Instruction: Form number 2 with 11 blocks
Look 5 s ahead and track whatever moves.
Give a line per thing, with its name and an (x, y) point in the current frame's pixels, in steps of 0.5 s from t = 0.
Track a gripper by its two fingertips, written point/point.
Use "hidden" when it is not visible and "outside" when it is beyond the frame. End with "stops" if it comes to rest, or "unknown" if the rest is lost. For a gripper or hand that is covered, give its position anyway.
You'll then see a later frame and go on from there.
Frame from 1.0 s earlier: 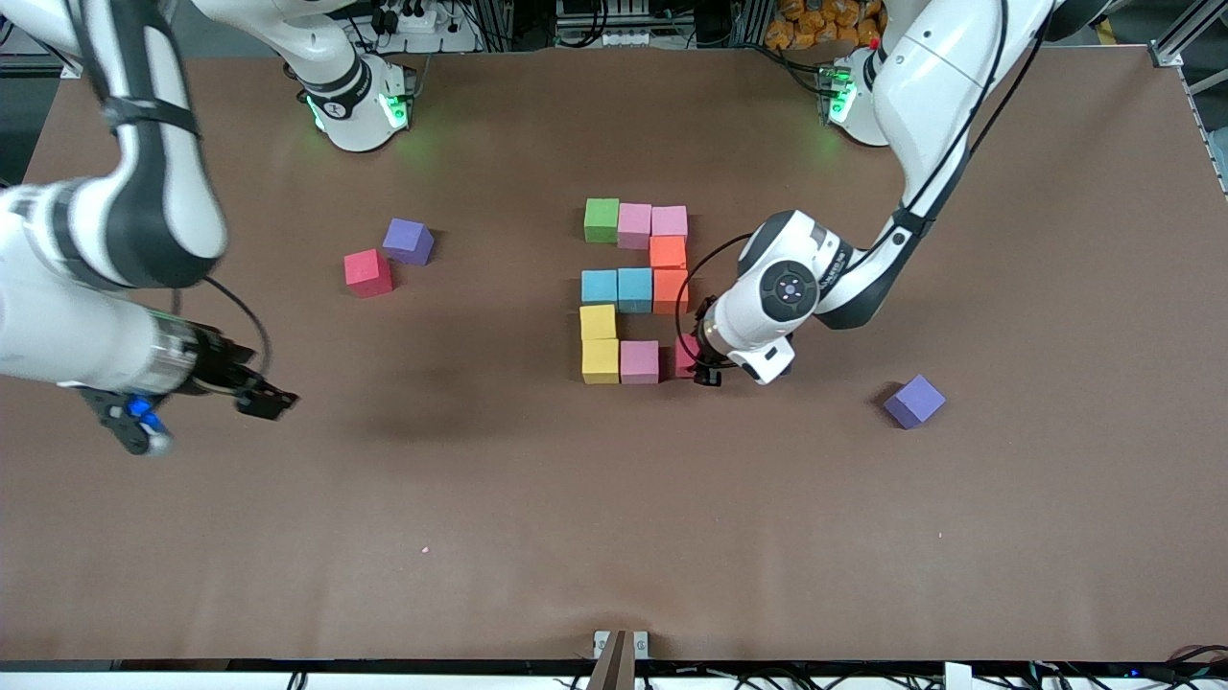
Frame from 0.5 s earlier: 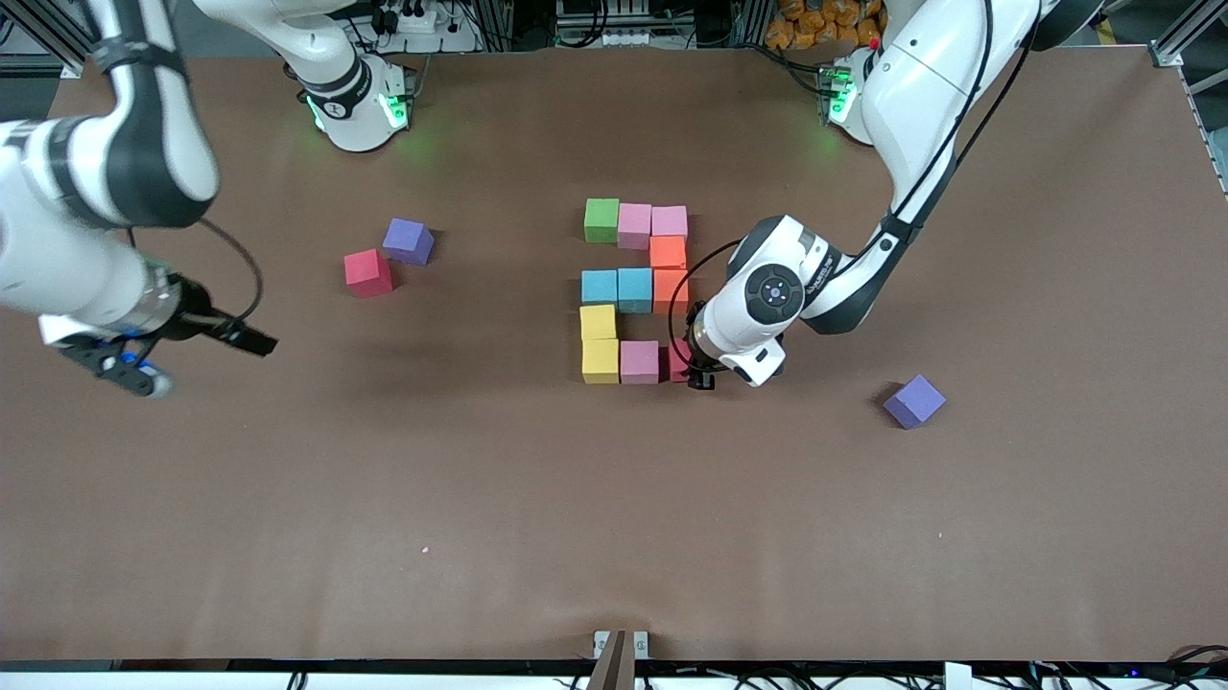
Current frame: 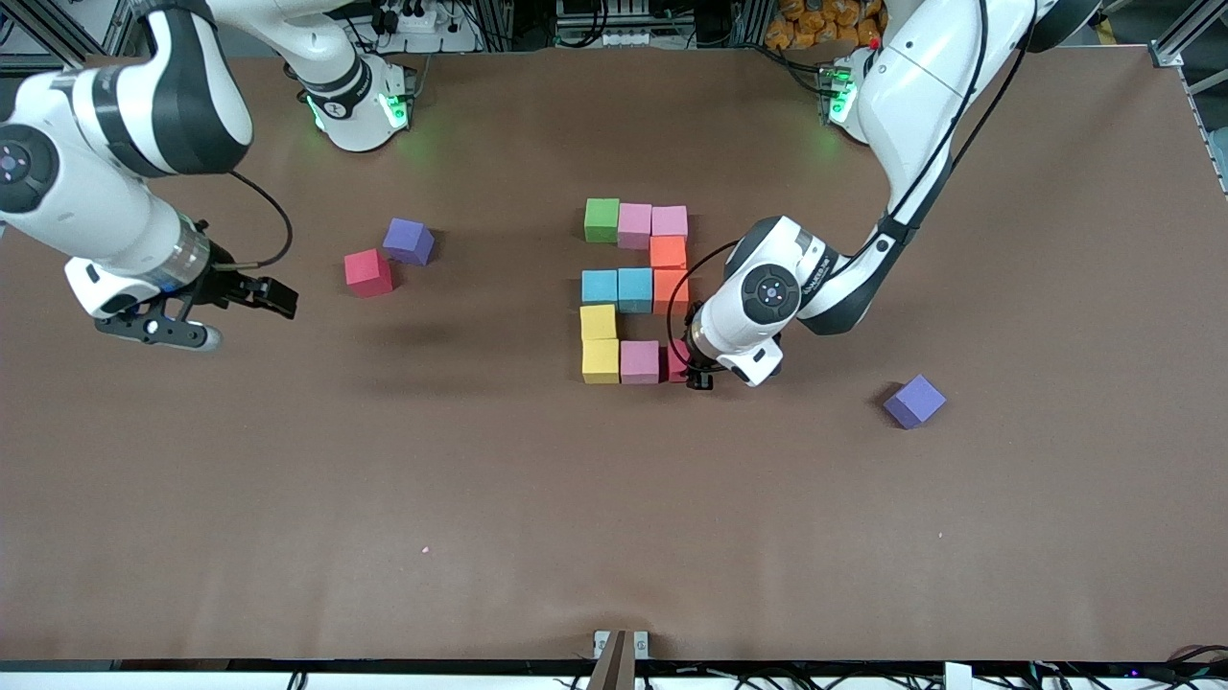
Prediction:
robot's left gripper: (686, 374)/(684, 345) (677, 375)/(676, 346) (677, 378)/(676, 349) (680, 393)/(680, 345) (680, 392)/(680, 341) (687, 378)/(695, 325) (716, 357)/(748, 308) (789, 348)/(843, 312) (887, 311)/(960, 291) (953, 296)/(1030, 283) (989, 291)/(1070, 284)
robot's right gripper: (230, 303)/(290, 313) (193, 284)/(260, 288) (119, 261)/(195, 260) (91, 259)/(170, 257) (81, 251)/(163, 248) (68, 253)/(152, 251) (75, 260)/(157, 258) stops

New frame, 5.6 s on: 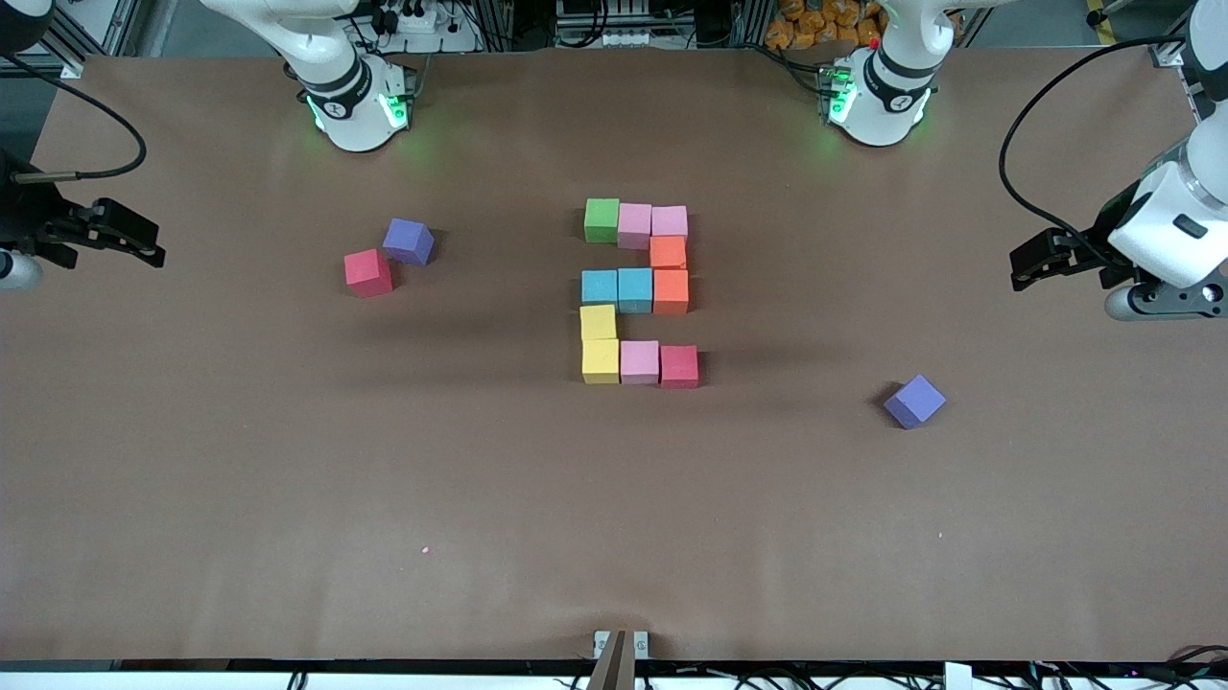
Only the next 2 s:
robot's left gripper: (1017, 285)/(1098, 281) (1022, 277)/(1105, 273) (1022, 252)/(1104, 244) (1025, 247)/(1106, 237) (1032, 247)/(1113, 236)

